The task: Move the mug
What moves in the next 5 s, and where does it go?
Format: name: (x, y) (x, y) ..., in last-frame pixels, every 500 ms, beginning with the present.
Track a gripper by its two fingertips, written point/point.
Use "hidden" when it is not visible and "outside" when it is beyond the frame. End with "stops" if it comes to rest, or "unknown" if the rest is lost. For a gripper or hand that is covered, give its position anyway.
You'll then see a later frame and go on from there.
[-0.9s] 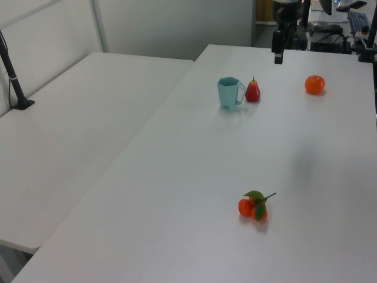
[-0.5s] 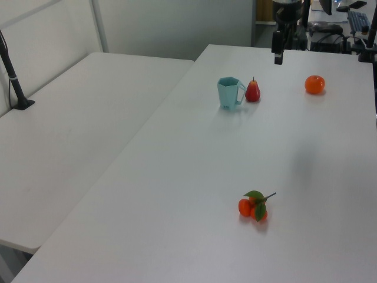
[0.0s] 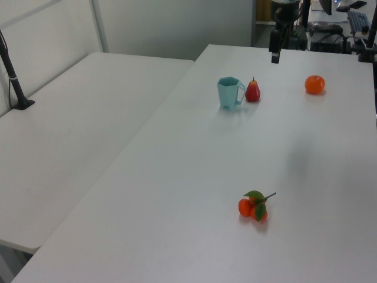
light blue hexagonal mug: (230, 93) (230, 93) (230, 93) (230, 93) (229, 93) (226, 92) (233, 99) (259, 116) (269, 123) stops
gripper: (284, 49)/(275, 62) (267, 58)/(259, 70) (261, 68)/(255, 80) (251, 82)/(245, 94) (245, 91)/(242, 97) (242, 91)/(240, 95) (242, 97)/(239, 100) (275, 114)/(272, 118) (285, 117)/(281, 126) (286, 95)/(277, 111) (282, 60)/(275, 76)

